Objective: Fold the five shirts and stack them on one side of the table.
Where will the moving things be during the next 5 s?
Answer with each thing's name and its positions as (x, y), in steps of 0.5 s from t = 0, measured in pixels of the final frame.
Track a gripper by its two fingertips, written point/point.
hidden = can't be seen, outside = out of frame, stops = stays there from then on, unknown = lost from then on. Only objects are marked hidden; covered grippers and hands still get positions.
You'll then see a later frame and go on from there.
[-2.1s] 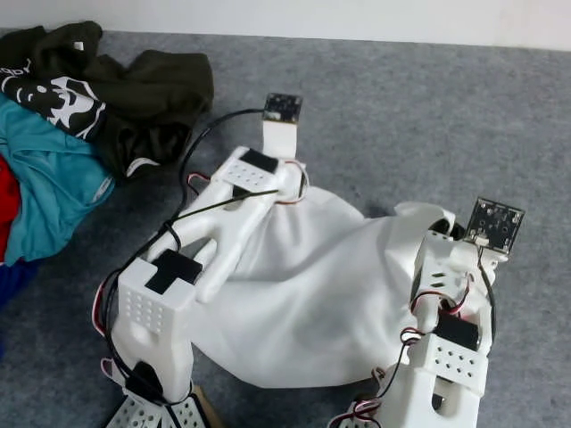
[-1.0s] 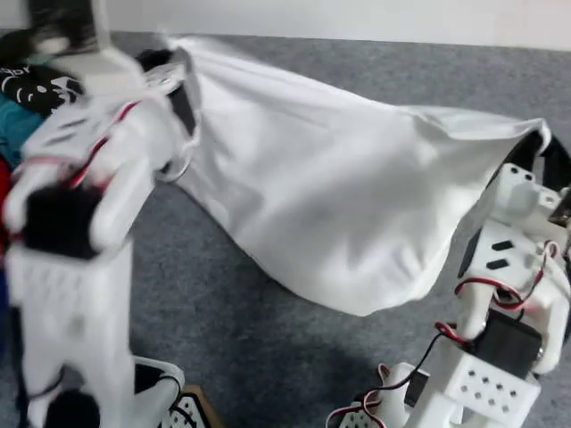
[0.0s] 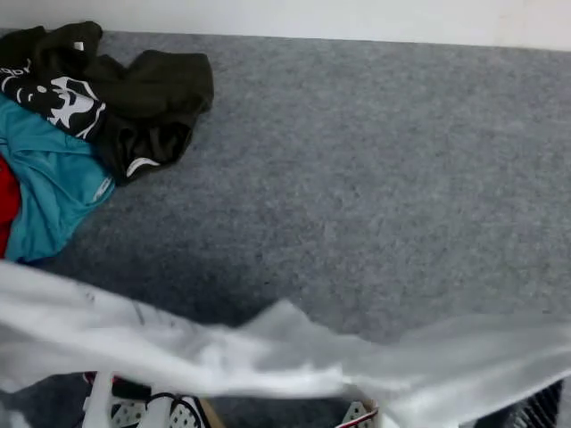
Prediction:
white printed T-shirt: (285, 357) (281, 325) (277, 225) (290, 176) (291, 153) (286, 168) (283, 194) (280, 206) (277, 218) stops
left gripper: outside outside (73, 79)/(87, 75) (125, 37)/(136, 34) (154, 8)/(163, 6) (157, 39)/(166, 37) (153, 112)/(161, 111) (145, 166)/(153, 165) (137, 220)/(145, 218) (120, 220)/(151, 212) (122, 205)/(155, 198)
right gripper: (560, 379)/(569, 385) outside (502, 131)/(520, 131) (462, 73)/(477, 73) (450, 32)/(461, 31) (424, 64)/(434, 64) (408, 132)/(418, 133) (394, 195)/(404, 195) (379, 259)/(390, 257) (360, 281)/(419, 252) (363, 262)/(413, 242)

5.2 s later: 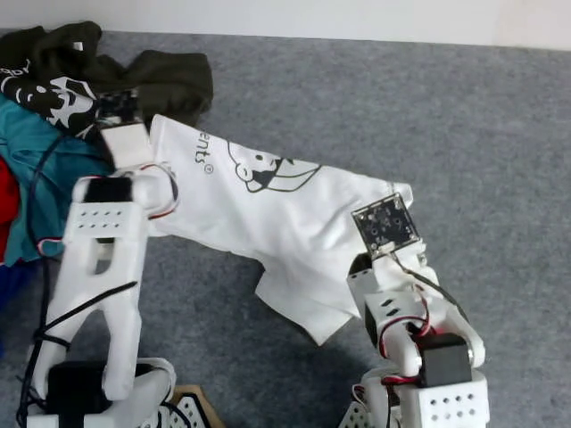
left gripper: (123, 199)/(156, 193) (140, 197)/(170, 192) (157, 194)/(185, 192) (158, 198)/(183, 195) (144, 197)/(169, 192) (127, 197)/(153, 191) (127, 209)/(152, 203) (128, 211)/(153, 205) stops
right gripper: (364, 254)/(410, 237) (368, 236)/(409, 225) (371, 218)/(408, 213) (369, 214)/(403, 210) (380, 203)/(414, 202) (369, 229)/(409, 221) (342, 291)/(376, 267) (333, 307)/(354, 286) (331, 305)/(345, 289) (330, 298)/(340, 287) (329, 292)/(336, 284)

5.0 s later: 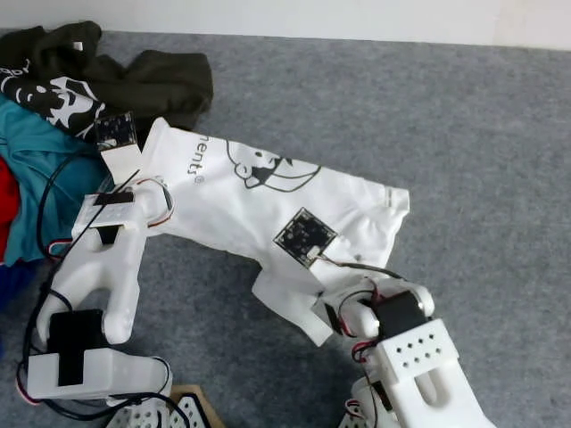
right gripper: (329, 292)/(336, 284) (338, 258)/(346, 252) (347, 224)/(355, 219) (356, 191)/(364, 186) (336, 211)/(352, 201) (319, 222)/(340, 207) (313, 193)/(334, 179) (311, 276)/(327, 252) (310, 315)/(315, 284) (304, 322)/(307, 295) (310, 313)/(314, 299)

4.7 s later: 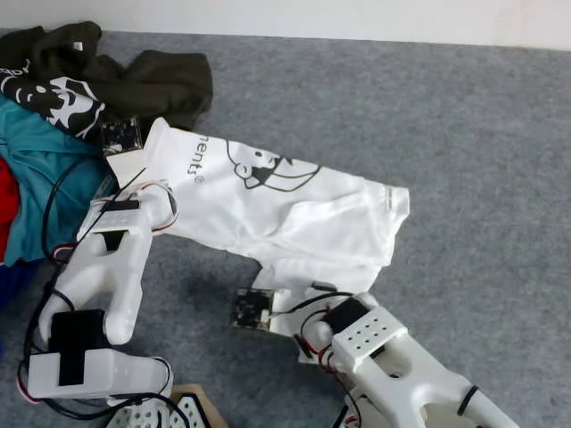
white printed T-shirt: (277, 219) (276, 216) (273, 208) (269, 201) stops
left gripper: (135, 217)/(160, 210) (135, 217)/(160, 210) (135, 217)/(160, 210) (135, 217)/(160, 210) (135, 217)/(160, 210) (135, 217)/(160, 210) (135, 217)/(160, 210) (123, 217)/(152, 209) (108, 218)/(142, 207) (109, 215)/(143, 203) (127, 207)/(147, 200)
right gripper: (304, 324)/(309, 300) (314, 306)/(317, 299) (323, 269)/(327, 262) (342, 230)/(348, 224) (337, 211)/(344, 205) (346, 195)/(363, 183) (338, 227)/(359, 210) (333, 242)/(356, 226) (329, 251)/(354, 237) (327, 254)/(353, 241) (334, 253)/(360, 240)

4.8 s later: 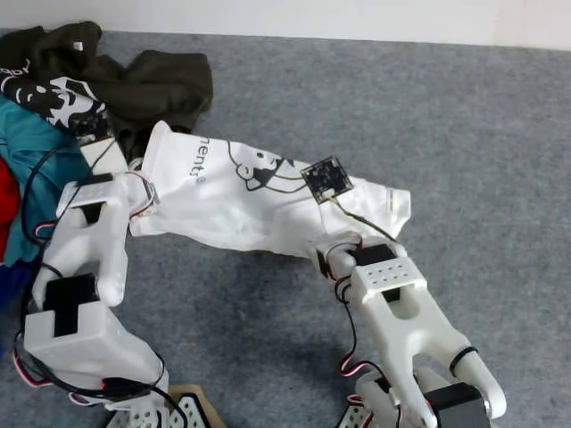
white printed T-shirt: (269, 202) (270, 202) (289, 205) (308, 207) (337, 211) (346, 217) (346, 223) (347, 227) stops
left gripper: (117, 211)/(147, 200) (140, 202)/(147, 200) (197, 183)/(205, 183) (254, 165)/(262, 166) (342, 203)/(350, 207) (365, 223)/(373, 228) (302, 183)/(326, 192) (253, 185)/(280, 189) (259, 202)/(285, 205) stops
right gripper: (327, 254)/(353, 241) (343, 252)/(369, 240) (358, 253)/(386, 245) (373, 253)/(403, 250) (403, 253)/(434, 256) (413, 252)/(444, 258) (417, 254)/(448, 261) (396, 229)/(442, 231) (394, 244)/(439, 246) (397, 250)/(438, 253) (405, 249)/(445, 255)

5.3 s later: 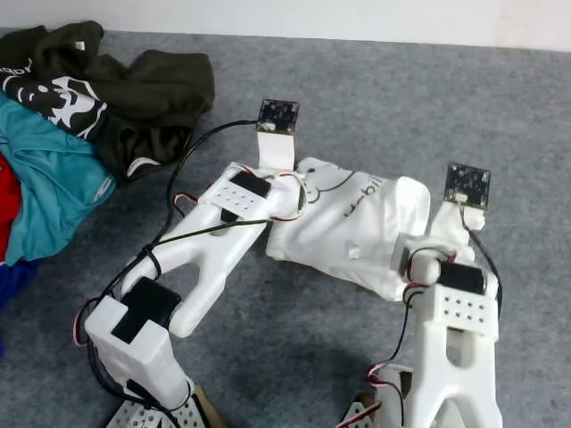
white printed T-shirt: (347, 227) (347, 227) (347, 227) (347, 227) (348, 229) (349, 229) (353, 231) (355, 232) (356, 232) (361, 229) (368, 224)
left gripper: (260, 198)/(285, 202) (248, 192)/(273, 193) (249, 187)/(274, 189) (251, 183)/(275, 184) (248, 175)/(271, 175) (247, 174)/(270, 174) (247, 174)/(270, 174) (247, 174)/(270, 174) (247, 174)/(270, 174) (244, 173)/(267, 173) (238, 172)/(261, 170)
right gripper: (415, 248)/(456, 255) (397, 234)/(440, 236) (392, 227)/(429, 230) (387, 221)/(418, 223) (407, 223)/(418, 225) (423, 221)/(431, 223) (432, 233)/(442, 236) (429, 232)/(448, 236) (421, 230)/(437, 233) (430, 224)/(440, 226) (450, 210)/(458, 213)

